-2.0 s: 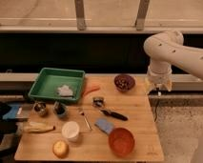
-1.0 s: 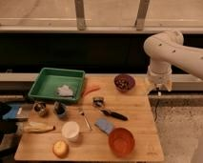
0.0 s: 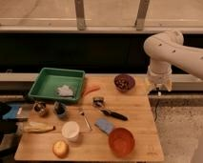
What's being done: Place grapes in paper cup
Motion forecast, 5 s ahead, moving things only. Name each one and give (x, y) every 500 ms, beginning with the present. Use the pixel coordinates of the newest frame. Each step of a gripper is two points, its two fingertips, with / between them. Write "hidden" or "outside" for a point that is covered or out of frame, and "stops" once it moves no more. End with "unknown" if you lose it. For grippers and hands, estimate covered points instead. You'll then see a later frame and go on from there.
robot's right gripper: (147, 95)/(170, 90) (145, 88)/(167, 84) (133, 76)/(152, 72) (130, 75)/(149, 69) (136, 79)/(155, 74) (127, 76)/(144, 73) (123, 77)/(139, 74) (124, 77)/(140, 74) (122, 80)/(136, 80) (120, 82)/(133, 82) (121, 80)/(132, 79)

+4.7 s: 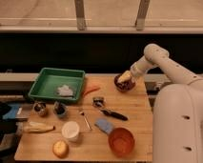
bunch of dark red grapes: (122, 84) (122, 84) (122, 84) (122, 84) (122, 84) (123, 84) (123, 84) (123, 84) (120, 82) (118, 80) (113, 76)
robot's right gripper: (121, 81)/(133, 81) (120, 79)/(132, 78) (119, 82)/(131, 79) (118, 83)/(130, 79) (117, 83)/(129, 80) (118, 85)/(130, 81) (120, 85)/(127, 83) (122, 84)/(123, 84) (122, 81)/(123, 81) (119, 76)/(119, 75) (113, 70)/(114, 70)

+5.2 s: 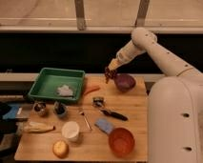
bunch of dark red grapes: (110, 74) (109, 76) (104, 82) (102, 84) (99, 86) (91, 96) (85, 104) (82, 106) (80, 110) (76, 115) (71, 122)
robot's right gripper: (112, 68)/(113, 68) (110, 69)/(111, 69) (107, 75)/(108, 75) (105, 77)/(106, 77) (103, 79)/(104, 78) (92, 88)/(92, 88) (86, 97)/(87, 96) (86, 97)/(86, 96) (84, 100)/(85, 99) (77, 107)/(78, 106) (72, 114)/(73, 113)

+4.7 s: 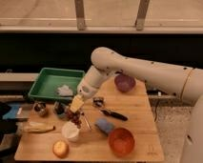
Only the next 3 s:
bunch of dark red grapes: (74, 117) (70, 125) (67, 131) (69, 132) stops
robot's right gripper: (75, 110)/(76, 109) (70, 118)/(71, 117) (69, 124)/(70, 123) (71, 125)/(72, 125) (71, 127)/(73, 125) (66, 130)/(75, 121) (64, 130)/(75, 120)

